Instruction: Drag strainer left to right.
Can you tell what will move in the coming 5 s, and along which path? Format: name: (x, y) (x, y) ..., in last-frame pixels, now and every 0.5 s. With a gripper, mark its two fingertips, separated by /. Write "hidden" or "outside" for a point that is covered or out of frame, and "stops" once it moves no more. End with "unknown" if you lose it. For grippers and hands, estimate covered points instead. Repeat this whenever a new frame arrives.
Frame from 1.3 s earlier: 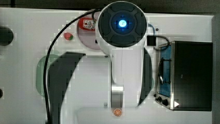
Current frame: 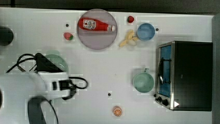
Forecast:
green oval strainer: (52, 76) (52, 76) (52, 76) (53, 76) (56, 76) (61, 76) (76, 76) (92, 77) (104, 78) (113, 78) (120, 79)
gripper: (71, 88)/(54, 74) (51, 90)/(40, 76) (48, 81)/(44, 66) (58, 82)/(57, 67) (61, 78)/(61, 64) (73, 84)/(73, 70) (88, 82)/(89, 68) (102, 80)/(103, 67) (110, 83)/(111, 70) (125, 82)/(126, 69) (127, 82)/(127, 69)

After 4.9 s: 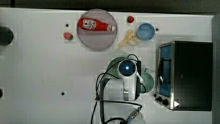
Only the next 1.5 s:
gripper: (127, 83)/(128, 69) (127, 80)/(121, 66) (125, 84)/(115, 65) (142, 92)/(125, 70)

